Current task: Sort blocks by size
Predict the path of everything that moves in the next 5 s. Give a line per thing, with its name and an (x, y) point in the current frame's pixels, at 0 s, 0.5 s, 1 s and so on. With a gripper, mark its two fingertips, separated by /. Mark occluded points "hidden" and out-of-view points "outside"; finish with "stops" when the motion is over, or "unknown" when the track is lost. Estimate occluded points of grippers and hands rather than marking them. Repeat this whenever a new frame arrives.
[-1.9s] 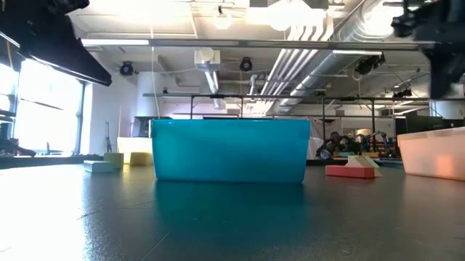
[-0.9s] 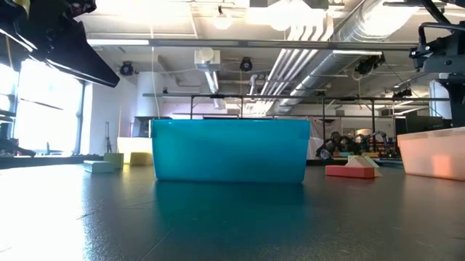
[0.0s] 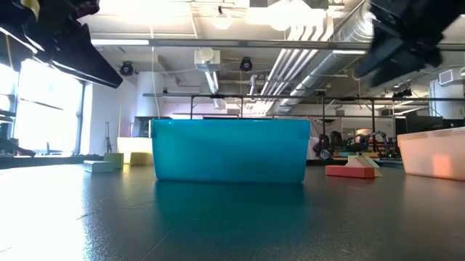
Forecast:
red rectangular block: (349, 172) (349, 172) (349, 172) (348, 172) (324, 135) (288, 78) (248, 110) hidden (238, 169) stops
right gripper: (355, 75)/(371, 85) (352, 138)/(360, 139) (355, 178)/(360, 172) (357, 179)/(361, 173) (332, 139)/(338, 138) (294, 78)/(304, 85) (257, 112)/(267, 119) (250, 114)/(263, 121) (238, 67)/(242, 84) (338, 43)/(341, 43) outside

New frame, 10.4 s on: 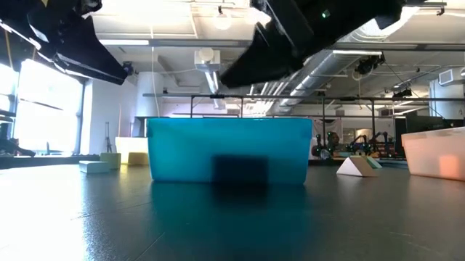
pale green rectangular block: (94, 167) (94, 167) (94, 167) (94, 167) (94, 167) (94, 167) (94, 167) (94, 167) (100, 167) (108, 168) (112, 168)
left gripper: (122, 83)/(126, 75) (131, 80)/(138, 72) (140, 78)/(148, 72) (151, 91)/(158, 78) (154, 95)/(161, 81) (143, 111)/(148, 101) (130, 131)/(132, 126) (104, 147)/(116, 142) (94, 162)/(112, 154) (102, 160)/(123, 155) (113, 165)/(133, 159)
right gripper: (220, 78)/(227, 86) (220, 41)/(227, 55) (220, 11)/(227, 30) (222, 12)/(228, 31) (222, 14)/(228, 32) (216, 19)/(223, 36) (208, 26)/(216, 40) (204, 31)/(213, 45) (203, 32)/(211, 47) stops

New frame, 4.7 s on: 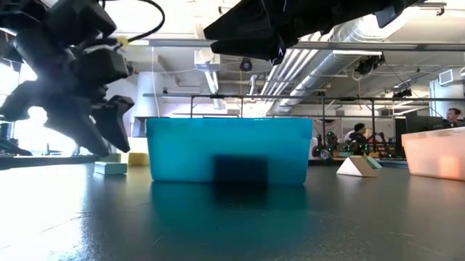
pale green rectangular block: (110, 168) (112, 168) (117, 167) (119, 167) (120, 167) (122, 167) (127, 155) (145, 93) (160, 17) hidden hidden
left gripper: (106, 155)/(128, 151) (118, 171)/(136, 165) (133, 161)/(142, 157) (124, 151)/(129, 148) (110, 154)/(115, 150) (114, 169)/(118, 164) (119, 161)/(122, 155) (131, 102)/(136, 95) (147, 22)/(142, 33) (169, 0)/(163, 0) (171, 0)/(178, 3)
right gripper: (203, 33)/(211, 47) (205, 37)/(212, 51) (206, 39)/(213, 53) (207, 42)/(214, 55) (208, 44)/(214, 57) (208, 44)/(214, 57) (204, 43)/(211, 56) (186, 39)/(196, 52) (174, 0)/(185, 23) (178, 0)/(185, 0) (185, 0)/(190, 0)

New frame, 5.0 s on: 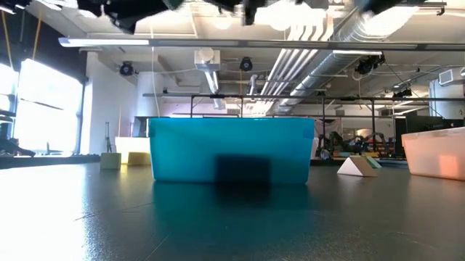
wooden triangular block: (357, 167) (357, 167) (357, 167) (357, 167) (357, 167) (357, 167) (357, 167) (356, 168) (345, 159) (321, 126) (293, 80)
left gripper: (171, 0)/(178, 3) (164, 29)/(167, 32) (157, 58)/(157, 61) (155, 69)/(153, 72) (156, 69)/(153, 72) (156, 70)/(153, 73) (156, 70)/(153, 73) (156, 70)/(153, 73) (157, 69)/(154, 73) outside outside
right gripper: (185, 0)/(190, 0) (192, 47)/(201, 50) (198, 94)/(211, 99) (225, 96)/(238, 102) (297, 101)/(304, 101) (307, 145)/(316, 144) (334, 158)/(347, 156) (349, 170)/(369, 164) (344, 167)/(360, 160) (322, 133)/(334, 129) (291, 86)/(304, 90)

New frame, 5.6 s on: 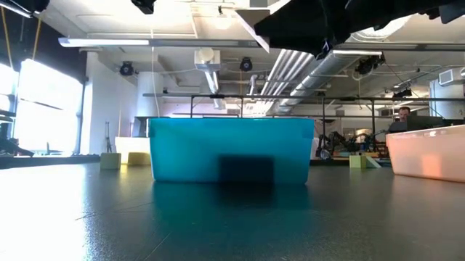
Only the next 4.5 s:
wooden triangular block: (259, 25) (258, 24) (258, 23) (258, 23) (257, 23) (256, 13) (254, 1) stops
left gripper: outside outside outside outside (237, 4)/(232, 10) (240, 2)/(235, 6) (243, 0)/(239, 1) stops
right gripper: (255, 29)/(269, 43) (255, 27)/(268, 42) (254, 26)/(268, 41) (254, 26)/(268, 41) (254, 25)/(268, 41) (255, 14)/(265, 26) (256, 0)/(262, 9) stops

